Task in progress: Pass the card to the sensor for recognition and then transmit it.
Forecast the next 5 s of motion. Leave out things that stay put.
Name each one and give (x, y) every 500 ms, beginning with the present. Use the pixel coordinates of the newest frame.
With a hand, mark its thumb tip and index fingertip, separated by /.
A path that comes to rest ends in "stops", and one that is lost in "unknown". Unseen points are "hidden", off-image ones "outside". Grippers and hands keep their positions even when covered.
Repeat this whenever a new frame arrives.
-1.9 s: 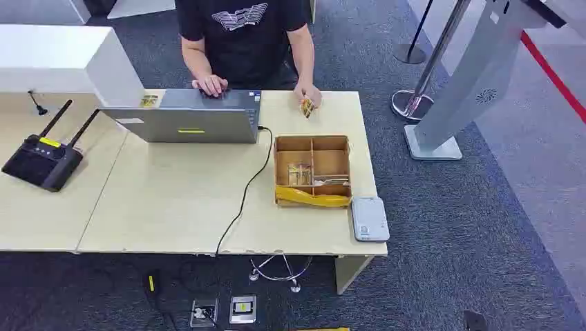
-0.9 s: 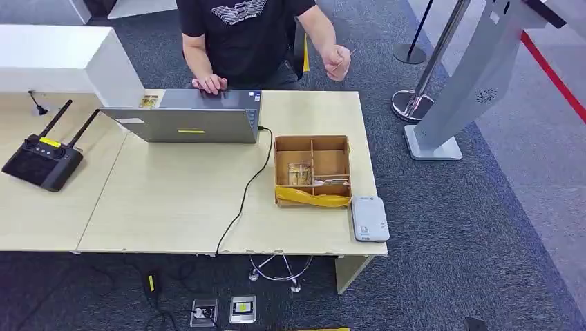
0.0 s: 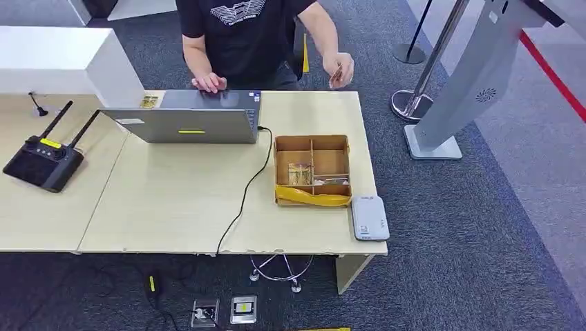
yellow printed card: (337, 75) (367, 76) (401, 72) (392, 109) (375, 110) (375, 96) (375, 81) (375, 79) (399, 109) (434, 126) (431, 159)
human hand on the right: (333, 72)/(342, 80) (364, 71)/(371, 77) (396, 68)/(396, 78) (394, 101)/(390, 112) (375, 104)/(373, 114) (373, 92)/(371, 102) (371, 79)/(369, 90) (340, 93)/(347, 103) (299, 110)/(307, 117) stops
five-fingered robot hand: outside outside (472, 131)/(511, 72) (390, 124)/(415, 67) (369, 119)/(397, 60) (371, 103)/(386, 67) (372, 87)/(375, 74) (372, 84)/(369, 74) (396, 113)/(394, 104) (433, 131)/(432, 122) (430, 164)/(430, 156)

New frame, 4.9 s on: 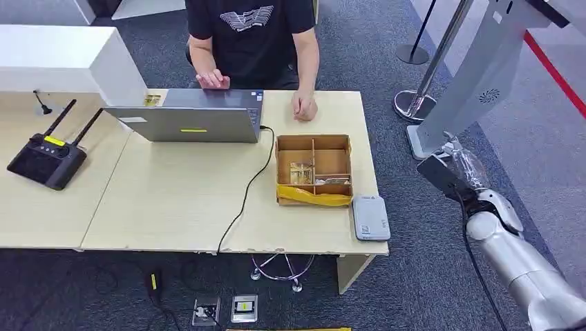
yellow printed card: (434, 156) (419, 171) (397, 192) (375, 214) (364, 207) (363, 203) (363, 204) (365, 202) (374, 186) (386, 166) (397, 145)
five-fingered robot hand: (433, 161)/(433, 153) (418, 176)/(418, 167) (396, 197)/(395, 189) (375, 219)/(373, 210) (363, 211)/(363, 202) (361, 207)/(360, 198) (361, 208)/(361, 199) (364, 207)/(364, 198) (374, 190)/(374, 181) (385, 170)/(386, 161) (396, 150)/(397, 141)

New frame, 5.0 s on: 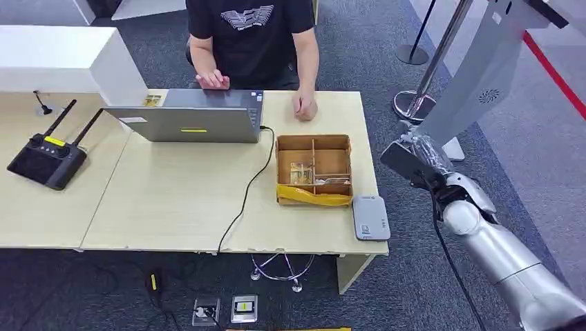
yellow printed card: (397, 145) (368, 101) (340, 80) (330, 88) (308, 73) (296, 73) (301, 90) (304, 99) (305, 101) hidden (305, 101)
human hand on the right: (297, 110)/(304, 117) (329, 73)/(331, 91) (331, 61)/(335, 83) (317, 74)/(323, 91) (305, 66)/(306, 78) (297, 70)/(296, 78) (297, 87)/(301, 96) (293, 99)/(301, 108) (292, 102)/(300, 110) (295, 105)/(305, 114) (293, 107)/(301, 116)
five-fingered robot hand: (396, 150)/(397, 141) (366, 106)/(366, 97) (338, 85)/(337, 76) (328, 93)/(328, 83) (328, 97)/(332, 67) (340, 104)/(351, 56) (360, 112)/(380, 58) (374, 125)/(391, 65) (362, 168)/(378, 106) (345, 199)/(362, 141) (342, 195)/(354, 139)

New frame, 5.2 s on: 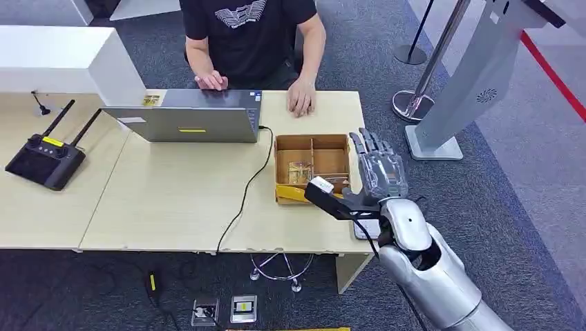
five-fingered robot hand: (343, 190)/(352, 133) (342, 192)/(350, 139) (338, 193)/(348, 144) (334, 194)/(344, 147) (331, 196)/(339, 149) (328, 198)/(333, 152) (328, 198)/(333, 155) (330, 197)/(333, 162) (331, 194)/(332, 174) (330, 196)/(333, 172) (329, 200)/(335, 166)

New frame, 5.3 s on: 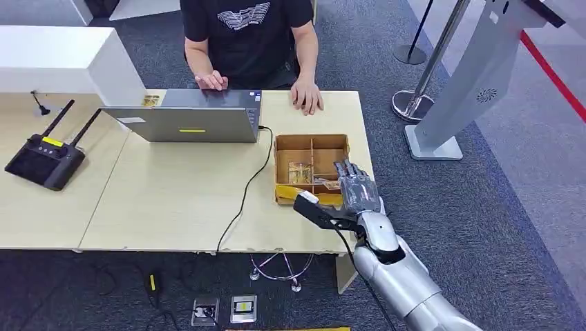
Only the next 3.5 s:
card in clear sleeve: (331, 183) (332, 184) (334, 174) (340, 119) (346, 63) (330, 73) (313, 81) (299, 79)
human hand on the right: (293, 102)/(305, 113) (292, 102)/(305, 113) (295, 98)/(308, 110) (308, 76)/(325, 91) (321, 55)/(342, 72) (315, 63)/(329, 80) (308, 71)/(315, 85) (298, 73)/(299, 82)
five-fingered robot hand: (328, 203)/(336, 163) (332, 196)/(334, 172) (336, 180)/(335, 169) (343, 125)/(343, 112) (350, 69)/(351, 56) (327, 82)/(330, 65) (307, 95)/(315, 68) (302, 109)/(320, 49)

